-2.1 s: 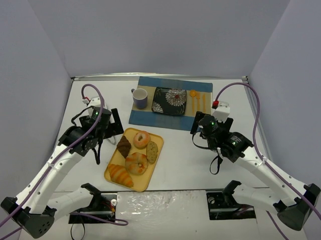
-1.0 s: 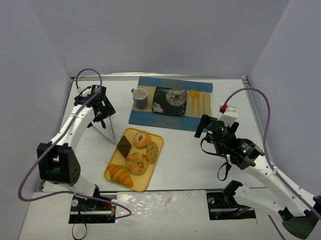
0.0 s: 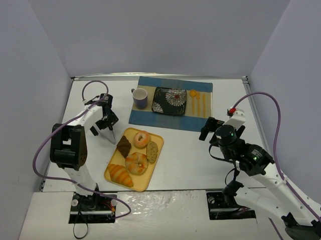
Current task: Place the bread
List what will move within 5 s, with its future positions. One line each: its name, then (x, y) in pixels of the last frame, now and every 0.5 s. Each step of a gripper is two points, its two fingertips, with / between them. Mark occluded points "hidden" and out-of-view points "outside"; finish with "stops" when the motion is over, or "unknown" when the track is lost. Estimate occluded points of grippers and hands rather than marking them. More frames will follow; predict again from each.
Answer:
metal tongs: (104, 125) (104, 125) (103, 125) (104, 124) (106, 123) (104, 138) (100, 148) (108, 152) (112, 152) (117, 150) (119, 151)
left gripper: (89, 123)/(111, 111) (91, 124)/(112, 112) (91, 121)/(108, 110) (98, 116)/(103, 113) (100, 112)/(105, 110) (97, 121)/(102, 119) (95, 133)/(101, 134) (100, 133)/(106, 132) (104, 133)/(111, 132) (111, 130)/(118, 130) (114, 131)/(123, 131)
right gripper: (211, 118)/(243, 127) (211, 118)/(243, 127) (211, 118)/(243, 127) (211, 119)/(243, 127) (209, 118)/(242, 126) (207, 116)/(239, 124) stops

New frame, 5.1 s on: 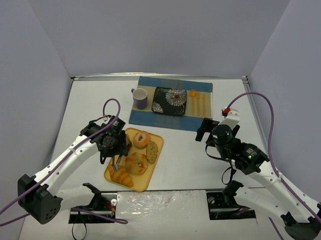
metal tongs: (119, 151) (120, 151) (121, 149) (130, 129) (161, 105) (167, 104) (165, 100) (156, 100) (114, 110) (104, 120) (109, 125)
dark brown croissant: (125, 145) (125, 145) (126, 143) (138, 119) (167, 100) (172, 98) stops
left gripper: (115, 131)/(123, 131) (116, 131)/(124, 132) (118, 130)/(125, 130) (125, 110)/(131, 110) (162, 89)/(168, 91) (169, 92)/(176, 93) (165, 88)/(177, 91) (155, 84)/(167, 87) (107, 95)/(120, 95) (95, 108)/(109, 105) (95, 113)/(114, 107)
right gripper: (206, 119)/(238, 125) (206, 119)/(238, 125) (206, 119)/(238, 125) (205, 118)/(237, 125) (207, 116)/(240, 124) (214, 117)/(247, 126) (215, 117)/(248, 126) (214, 117)/(248, 126) (212, 116)/(245, 125) (208, 116)/(240, 124) (203, 116)/(235, 123)

